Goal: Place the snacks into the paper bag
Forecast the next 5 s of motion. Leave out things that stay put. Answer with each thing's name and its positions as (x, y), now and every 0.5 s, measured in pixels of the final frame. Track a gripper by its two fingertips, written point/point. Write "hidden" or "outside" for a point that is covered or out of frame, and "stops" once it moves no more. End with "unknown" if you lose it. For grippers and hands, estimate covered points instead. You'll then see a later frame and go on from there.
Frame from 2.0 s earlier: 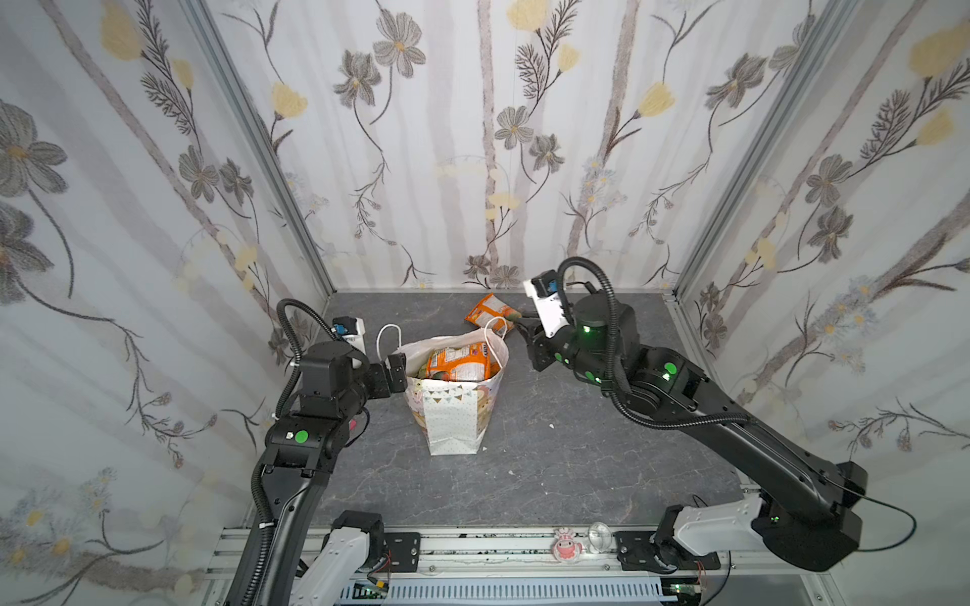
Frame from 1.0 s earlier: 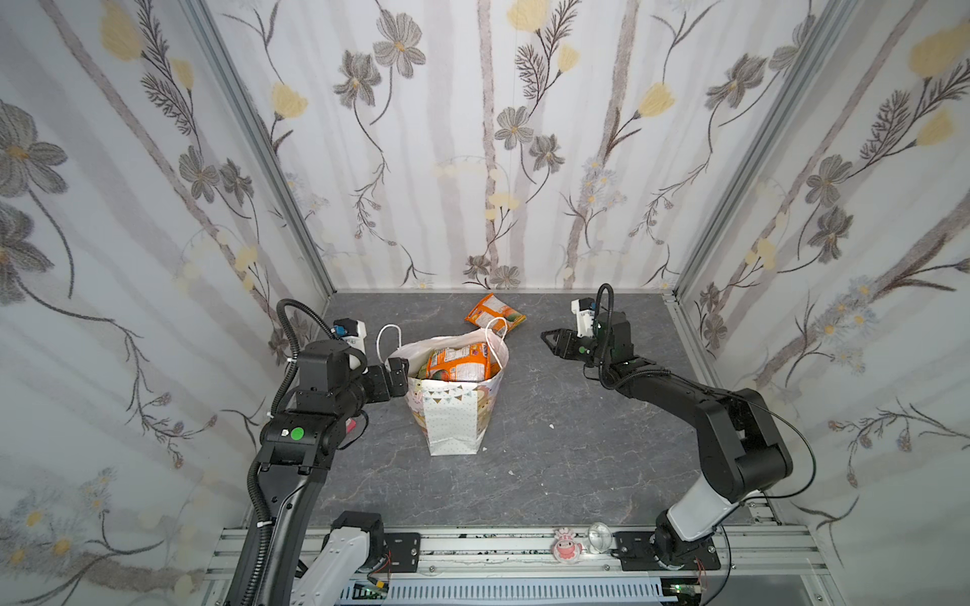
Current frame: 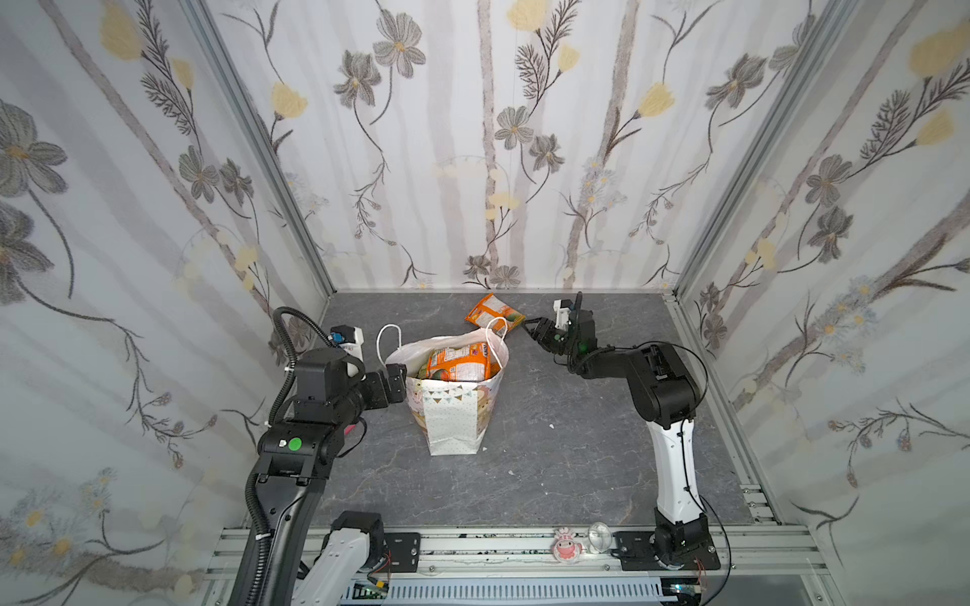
orange snack packet: (494, 315) (494, 315) (494, 315) (490, 314) (502, 326) (527, 350) (550, 330) (546, 314) (525, 296) (509, 297) (456, 319)
right gripper: (521, 326)/(526, 321) (517, 323)/(512, 318) (512, 318)/(512, 312) (512, 318)/(514, 315) (524, 332)/(526, 329) (546, 350)/(547, 347) (544, 314)/(546, 311) (541, 294)/(544, 291) (532, 281)/(535, 278) (503, 274)/(506, 271) (453, 298)/(455, 295)

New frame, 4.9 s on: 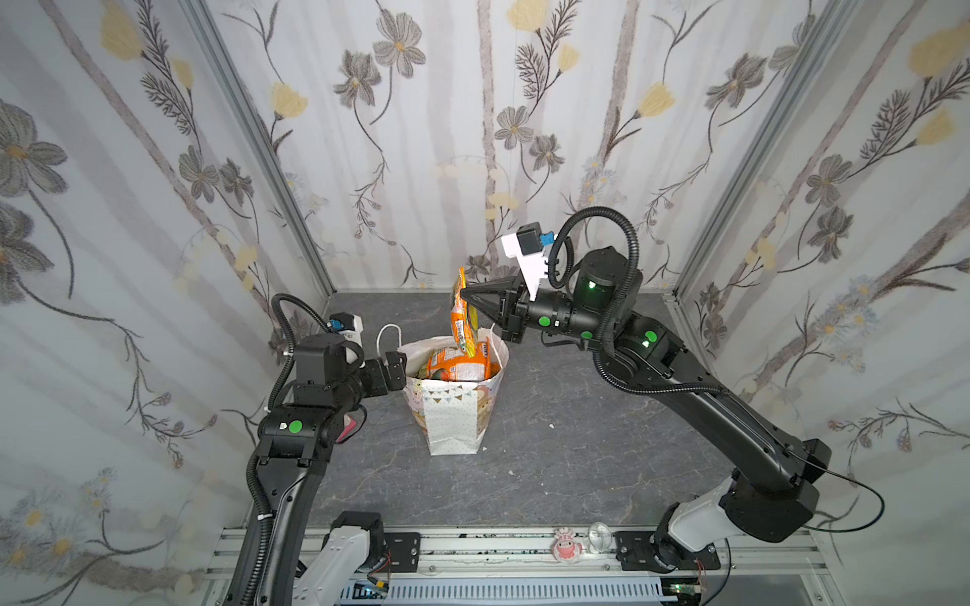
orange snack packet: (464, 314) (429, 338) (431, 335) (431, 343) (436, 353) (443, 356) (447, 360) (447, 363) stops
right gripper: (461, 292)/(462, 289) (424, 318)/(426, 315) (425, 317)/(427, 314) (425, 326)/(427, 323) (435, 332)/(436, 329) (447, 334)/(449, 331) (451, 343)/(453, 340) (449, 351)/(452, 348) stops

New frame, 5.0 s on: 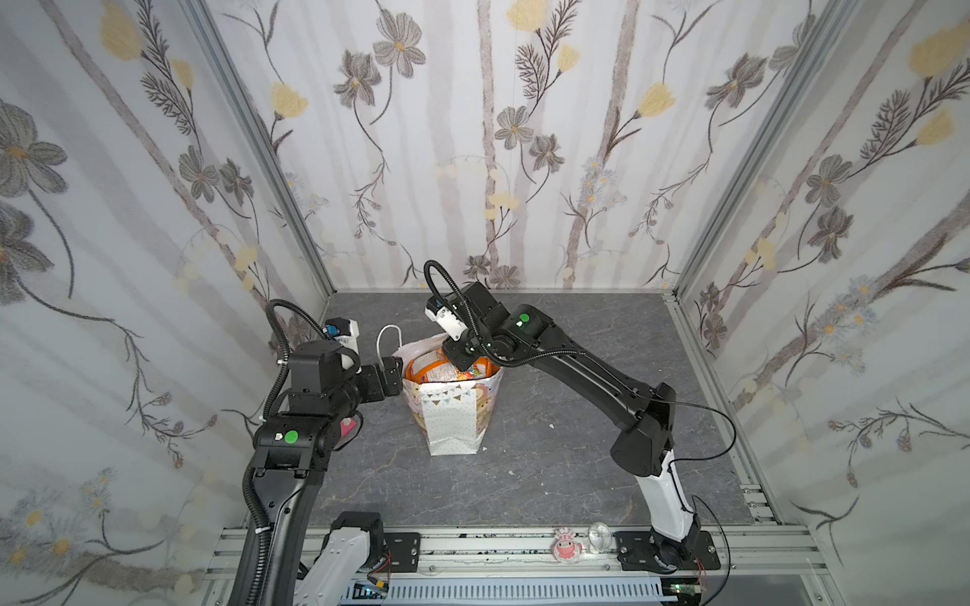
orange snack packet: (452, 368) (452, 366) (452, 365) (454, 364) (461, 360) (470, 354) (490, 351) (496, 351) stops
white patterned paper bag: (452, 388) (452, 388) (452, 388) (454, 387) (462, 383) (473, 378) (495, 376) (500, 376) stops
left gripper: (402, 374)/(402, 370) (406, 350)/(389, 350) (412, 343)/(388, 345) (414, 346)/(389, 347) (410, 347)/(386, 348) (405, 347)/(382, 348) (404, 357)/(382, 354) (399, 385)/(380, 372) (397, 406)/(379, 384) (403, 398)/(388, 373) (408, 392)/(396, 364)
right gripper: (452, 355)/(456, 351) (475, 351)/(487, 347) (486, 350)/(501, 343) (485, 335)/(496, 329) (505, 323)/(512, 319) (538, 316)/(542, 313) (579, 334)/(585, 328) (609, 371)/(618, 355) (633, 399)/(643, 376) (629, 394)/(640, 367) (626, 389)/(637, 361)

